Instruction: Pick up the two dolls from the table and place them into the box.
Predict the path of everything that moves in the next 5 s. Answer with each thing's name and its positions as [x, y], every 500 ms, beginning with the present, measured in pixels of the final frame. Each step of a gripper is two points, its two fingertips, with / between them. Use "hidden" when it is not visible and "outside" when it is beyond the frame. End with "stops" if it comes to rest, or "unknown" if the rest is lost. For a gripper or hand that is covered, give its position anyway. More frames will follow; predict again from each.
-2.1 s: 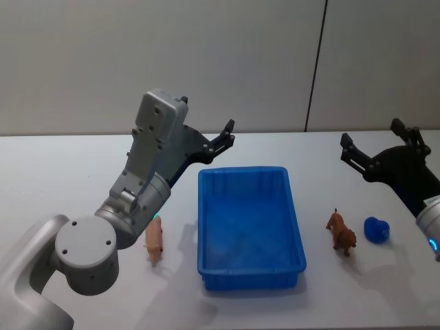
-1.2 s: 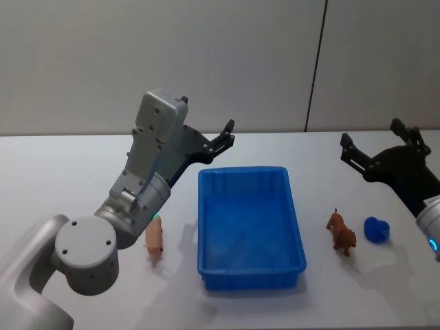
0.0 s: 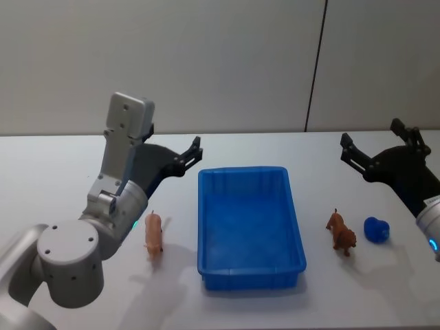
pink toy pig: [154, 237] [154, 237] [154, 237] [154, 237] [154, 236] [154, 236] [167, 206] [179, 176] [192, 146] [231, 197] [260, 215]
robot's left gripper: [149, 127]/[193, 140] [138, 158]/[180, 167] [133, 187]/[173, 194] [132, 210]/[171, 215] [135, 222]/[171, 227] [143, 228]/[162, 231] [145, 210]/[159, 213] [157, 170]/[171, 175] [185, 141]/[199, 147] [221, 128]/[239, 140] [236, 123]/[265, 147]

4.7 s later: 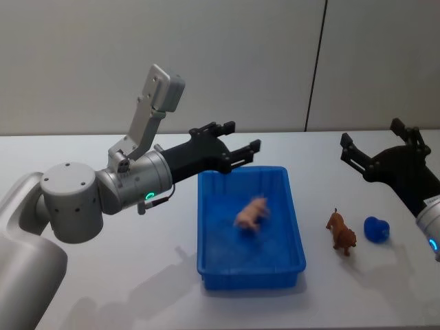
pink toy pig: [252, 214] [266, 215] stops
robot's left gripper: [232, 126]/[255, 143] [231, 123]/[262, 147] [201, 114]/[235, 137] [174, 105]/[211, 127] [165, 102]/[203, 124] [162, 101]/[201, 123] stops
robot's right gripper: [347, 139]/[394, 125] [347, 139]/[394, 125] [347, 139]/[394, 125] [348, 141]/[395, 127] [351, 169]/[396, 155] [343, 210]/[384, 193] [340, 240]/[378, 220] [340, 254]/[376, 234] [334, 254]/[369, 233] [330, 249]/[361, 230] [334, 243]/[350, 233]

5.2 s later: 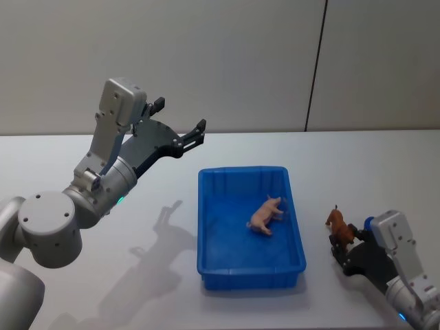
pink toy pig: [266, 215] [266, 215] [266, 215] [261, 206] stops
brown toy lion: [340, 229] [329, 199] [287, 182] [236, 255] [229, 256] stops
small blue toy: [377, 230] hidden hidden [377, 230] hidden hidden [377, 230] [377, 230] [376, 228] [371, 219] [365, 210]
robot's right gripper: [334, 238]/[349, 229] [322, 209]/[338, 200] [281, 195]/[296, 183] [261, 202]/[288, 179] [289, 197]/[326, 173] [341, 206]/[382, 188] [367, 222]/[408, 208] [370, 231]/[408, 218] [366, 232]/[398, 222] [367, 227]/[385, 221] [365, 216]/[378, 212]

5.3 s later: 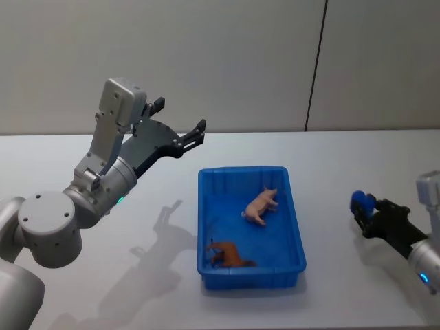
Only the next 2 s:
small blue toy: [362, 204] [319, 194] [275, 184] [260, 239] [267, 241]
robot's right gripper: [355, 202]/[366, 198] [316, 187]/[324, 182] [267, 187]/[277, 179] [253, 184]/[278, 165] [273, 168]/[308, 145]

